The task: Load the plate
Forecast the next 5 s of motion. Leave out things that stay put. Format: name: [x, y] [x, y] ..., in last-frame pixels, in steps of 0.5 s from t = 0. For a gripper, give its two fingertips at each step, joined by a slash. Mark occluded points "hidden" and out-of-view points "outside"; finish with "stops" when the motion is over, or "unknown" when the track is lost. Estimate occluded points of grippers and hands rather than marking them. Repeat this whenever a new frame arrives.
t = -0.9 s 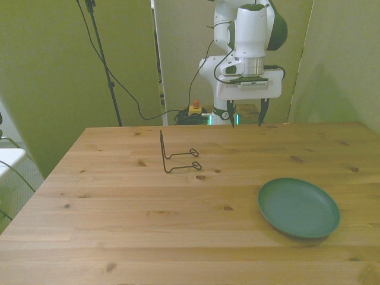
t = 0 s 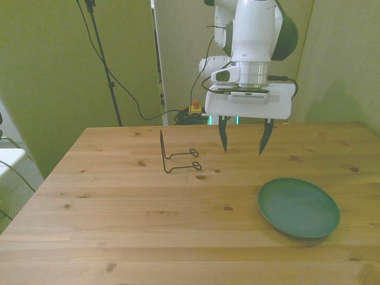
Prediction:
green plate: [299, 208] [299, 208] [299, 208] [299, 208] [299, 208] [299, 208] [302, 208] [303, 208] [305, 198] [295, 163] [237, 122]
robot gripper: [226, 153]/[259, 156] [229, 170]/[264, 172] [233, 187]/[268, 189] [240, 199]/[275, 200] [247, 206]/[279, 206] [254, 208]/[275, 207] [261, 210]/[267, 209] [262, 207]/[265, 207] [266, 189]/[270, 189] [257, 150]/[261, 149] [211, 100]/[215, 98]

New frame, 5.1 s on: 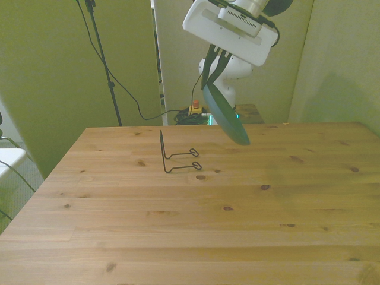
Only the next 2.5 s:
green plate: [226, 114] [188, 124] [177, 133] [176, 139] stops
robot gripper: [202, 90]/[205, 88] [170, 100]/[173, 99] [162, 108]/[165, 109] [162, 114]/[165, 115] [163, 115]/[169, 119] [164, 112]/[174, 121]

